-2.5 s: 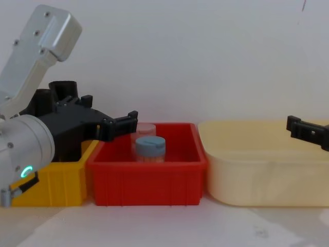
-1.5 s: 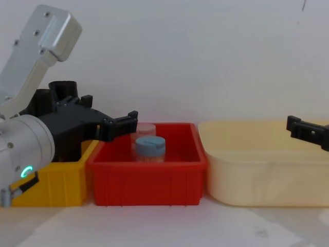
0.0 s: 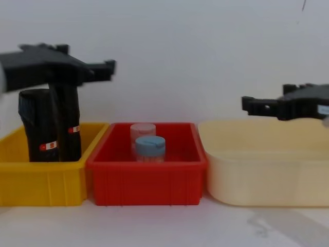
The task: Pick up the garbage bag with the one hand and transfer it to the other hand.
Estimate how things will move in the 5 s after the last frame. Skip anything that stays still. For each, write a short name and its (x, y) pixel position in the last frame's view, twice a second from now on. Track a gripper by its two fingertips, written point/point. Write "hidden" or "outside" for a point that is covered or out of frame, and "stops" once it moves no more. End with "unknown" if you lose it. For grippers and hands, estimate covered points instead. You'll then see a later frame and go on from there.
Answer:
left gripper: (113, 70)/(66, 53) (35, 63)/(19, 48) outside (27, 113)/(0, 105) (36, 113)/(3, 106) (48, 112)/(9, 106) (55, 110)/(15, 104) (60, 108)/(20, 103) (63, 108)/(24, 102) stops
right gripper: (245, 105)/(285, 92) (211, 93)/(248, 80) (188, 88)/(223, 76) (182, 91)/(217, 80) (180, 91)/(214, 80) (180, 89)/(214, 78) (183, 87)/(216, 77) (183, 90)/(215, 80) (171, 97)/(203, 87) (141, 112)/(172, 101) (133, 129)/(162, 117)

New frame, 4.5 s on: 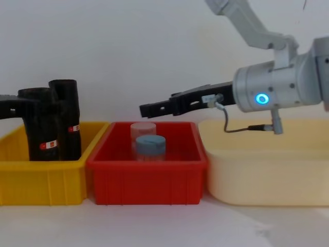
black garbage bag roll: (41, 138) (41, 138) (41, 138) (41, 138) (41, 138) (41, 138) (40, 137) (40, 137) (39, 130) (42, 81) (66, 29)
blue-lidded toothpick jar: (151, 163) (151, 163) (151, 163) (151, 163) (150, 162) (150, 162) (150, 162) (150, 162) (149, 154) (158, 106) (198, 61)
left gripper: (63, 108)/(24, 102) (63, 108)/(24, 102) (63, 108)/(24, 102) (63, 108)/(24, 102) (63, 108)/(24, 102) (63, 108)/(26, 102) (57, 107)/(38, 103) (57, 106)/(39, 103) (56, 99)/(39, 96) (58, 49)/(41, 47) (64, 0)/(48, 0)
right gripper: (142, 111)/(173, 100) (133, 128)/(162, 117) (133, 142)/(160, 130) (134, 148)/(159, 135) (136, 148)/(150, 139) (136, 148)/(149, 139) (136, 148)/(149, 139) (136, 147)/(149, 139) (135, 139)/(148, 132) (144, 90)/(158, 84) (184, 45)/(198, 38)

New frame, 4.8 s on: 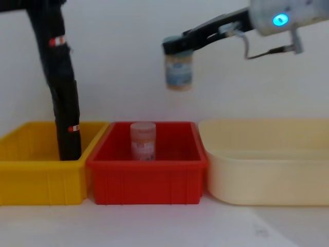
black garbage bag roll: (49, 34) (100, 17) (150, 20) (185, 36) (198, 48) (202, 52) stops
blue-lidded toothpick jar: (178, 63) (236, 56) (277, 60) (297, 76) (302, 131) (298, 148) stops
left gripper: (64, 0)/(48, 0) outside outside (214, 4)/(201, 7) (219, 12)/(206, 15) (223, 17)/(210, 20) (224, 19)/(211, 21) stops
right gripper: (164, 48)/(178, 42) (224, 39)/(239, 32) (266, 43)/(282, 36) (286, 59)/(303, 52) (292, 72)/(318, 62) (291, 75)/(322, 64) (273, 70)/(302, 56) (249, 68)/(273, 52) (229, 67)/(252, 51) (226, 55)/(252, 46) (212, 58)/(239, 49)

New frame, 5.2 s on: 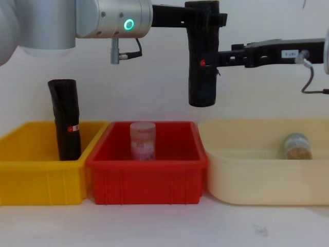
black garbage bag roll: (203, 54) (203, 54) (203, 54) (203, 54) (203, 54) (201, 54) (200, 55) (223, 54) (251, 56) (278, 73) (267, 128)
blue-lidded toothpick jar: (298, 149) (298, 149) (298, 149) (298, 149) (298, 149) (298, 149) (298, 149) (298, 149) (298, 149) (300, 149) (311, 150)
left gripper: (225, 20)/(211, 22) (225, 20)/(211, 22) (225, 20)/(211, 22) (225, 20)/(211, 22) (225, 20)/(211, 22) (225, 20)/(211, 22) (229, 20)/(208, 22) (232, 21)/(204, 22) stops
right gripper: (207, 60)/(233, 50) (199, 62)/(228, 52) (189, 62)/(220, 52) (182, 60)/(210, 51) (178, 59)/(203, 51) (180, 58)/(193, 52) (179, 58)/(193, 53) (202, 58)/(217, 52) (230, 59)/(247, 53) (261, 63)/(281, 56) (268, 65)/(294, 59)

